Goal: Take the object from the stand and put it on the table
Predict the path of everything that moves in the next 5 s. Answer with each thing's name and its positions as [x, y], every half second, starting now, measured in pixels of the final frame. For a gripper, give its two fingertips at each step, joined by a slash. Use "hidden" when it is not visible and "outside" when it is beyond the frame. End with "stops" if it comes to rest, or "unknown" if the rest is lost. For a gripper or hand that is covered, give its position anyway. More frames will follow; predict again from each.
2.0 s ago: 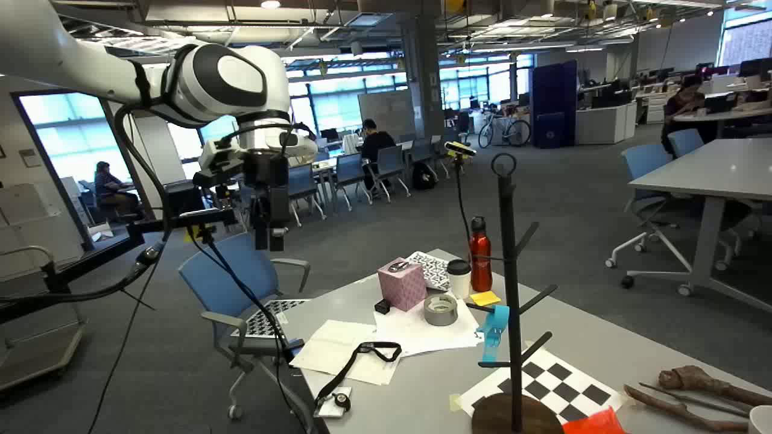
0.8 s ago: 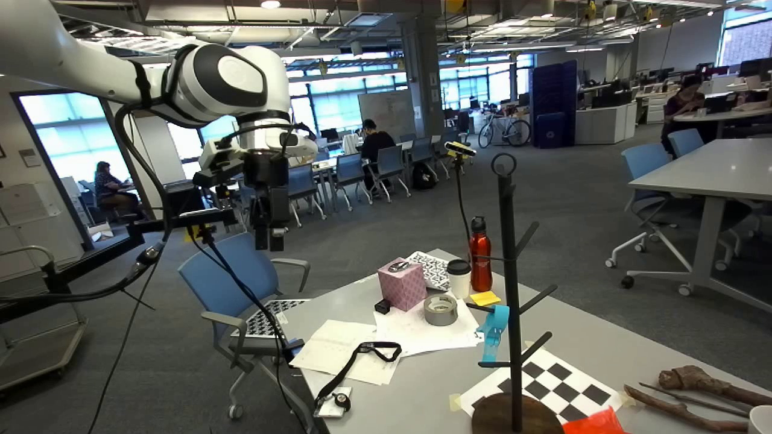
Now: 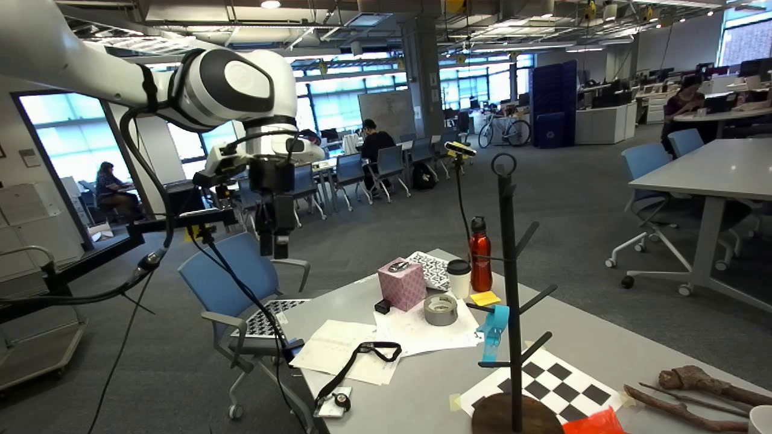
gripper: [283, 258]/[269, 255] [298, 275]/[284, 269] [321, 289]/[306, 282] [335, 292]/[321, 284] [344, 291]/[329, 282] [370, 301]/[358, 286] [395, 317]/[384, 298] [418, 341]/[407, 319] [425, 350]/[416, 326] [426, 350]/[417, 326] [441, 345]/[430, 323]

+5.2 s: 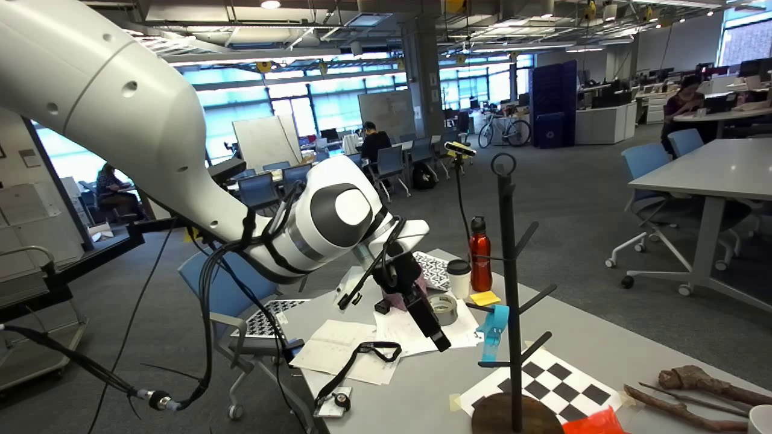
gripper: [445, 346]/[434, 324] [455, 340]/[445, 319] [471, 344]/[462, 321] [481, 358]/[472, 333] [490, 357]/[480, 333] [492, 355]/[481, 330] [489, 352]/[479, 328] [487, 344]/[476, 320] [488, 344]/[477, 319] [489, 347]/[477, 323] [490, 346]/[484, 333]

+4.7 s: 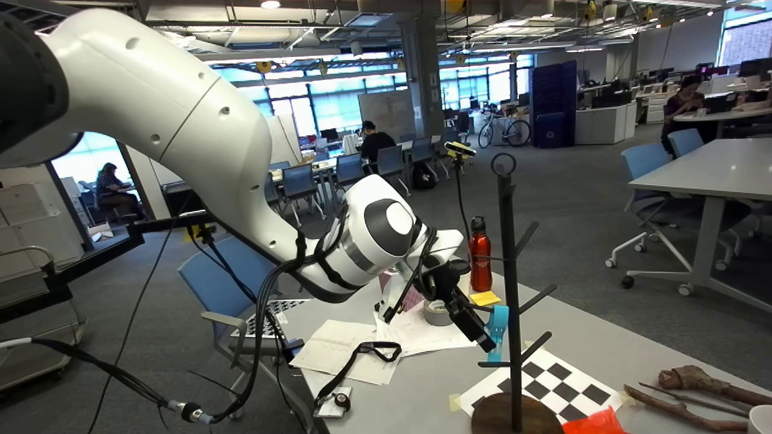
gripper: [490, 347]/[480, 327] [489, 345]/[485, 337] [497, 353]/[485, 334] [501, 354]/[492, 340] [498, 349]/[496, 346] [495, 350]/[493, 347] [476, 357]/[475, 353] [477, 353]/[475, 350] stops

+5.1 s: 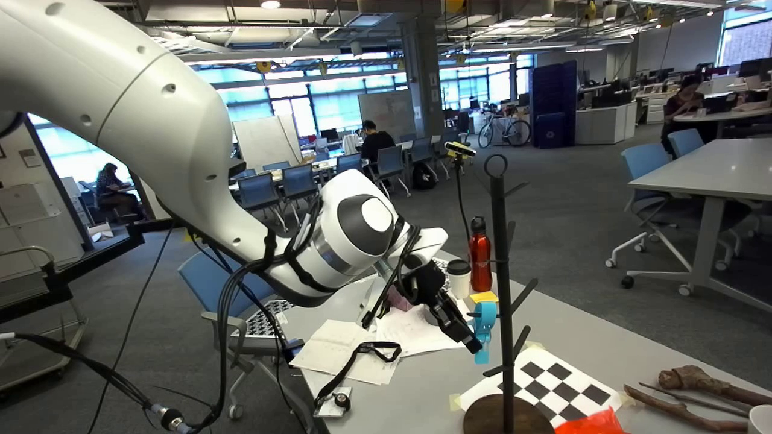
blue plastic clamp: [484, 330] [480, 332] [474, 332] [470, 332] [467, 334] [465, 334] [460, 333] [455, 331] [450, 328] [439, 329] [428, 326]
gripper: [477, 348]/[475, 345] [474, 350]/[472, 347] [467, 349]/[465, 346] [463, 349]/[461, 346] [459, 354]/[458, 350] [458, 352]/[456, 349] [453, 352]/[451, 348] [448, 351]/[446, 347] [443, 348]/[441, 344] [432, 348]/[431, 344] [421, 344]/[419, 341]

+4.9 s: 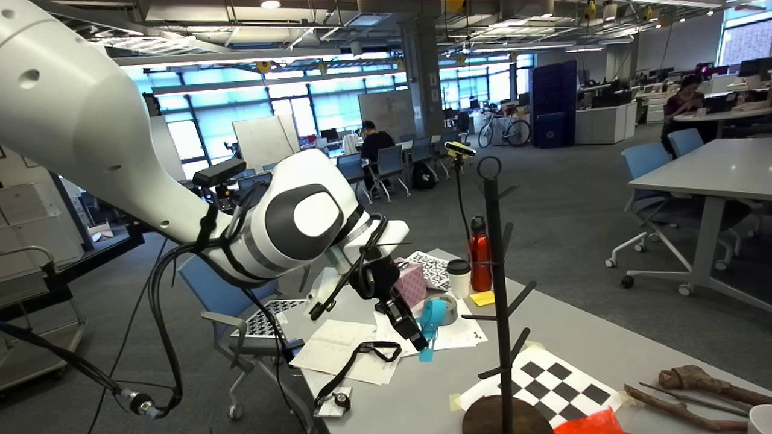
blue plastic clamp: [431, 327] [411, 320] [398, 315] [408, 318] [414, 330] [415, 347] [417, 360] [426, 371] [435, 382] [445, 393] [445, 393]
gripper: [423, 346]/[421, 342] [401, 337]/[399, 333] [383, 329]/[382, 325] [393, 333]/[392, 329] [400, 343]/[399, 339] [399, 360]/[398, 356] [401, 372]/[401, 368] [410, 387]/[409, 383] [422, 394]/[421, 391] [427, 398]/[422, 386] [429, 402]/[420, 376]

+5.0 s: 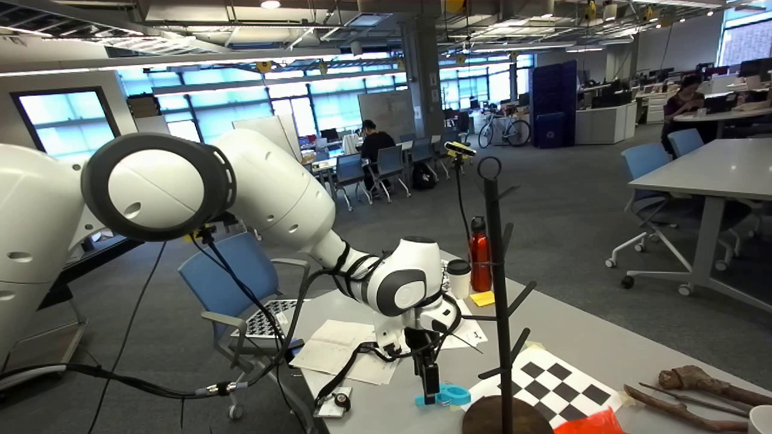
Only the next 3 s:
gripper: [429, 402]/[420, 376] [432, 397]/[422, 370] [424, 384]/[414, 357] [403, 367]/[395, 341] [386, 349]/[379, 322] [377, 333]/[370, 306] [371, 323]/[364, 296]

